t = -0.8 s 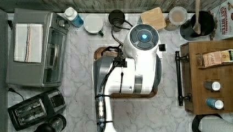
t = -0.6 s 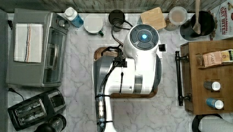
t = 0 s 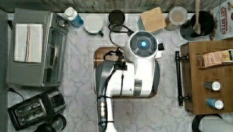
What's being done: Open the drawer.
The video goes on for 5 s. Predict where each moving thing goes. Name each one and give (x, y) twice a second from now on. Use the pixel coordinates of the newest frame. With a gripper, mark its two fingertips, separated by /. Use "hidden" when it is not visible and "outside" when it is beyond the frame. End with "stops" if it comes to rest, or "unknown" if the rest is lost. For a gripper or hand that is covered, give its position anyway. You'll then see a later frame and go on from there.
wooden drawer with black handle: (203, 77) (203, 77) (203, 77) (203, 77) (203, 77) (203, 77) (203, 77) (203, 77) (203, 77) (203, 77) (198, 77)
gripper: (140, 65)/(124, 56) (152, 67)/(134, 65) (173, 66)/(155, 64) (193, 75)/(175, 74) (194, 79)/(177, 78) (189, 80)/(173, 79) (187, 75)/(171, 76) (183, 74)/(168, 75) (183, 75)/(168, 75) (183, 76)/(168, 76) (181, 78)/(167, 78)

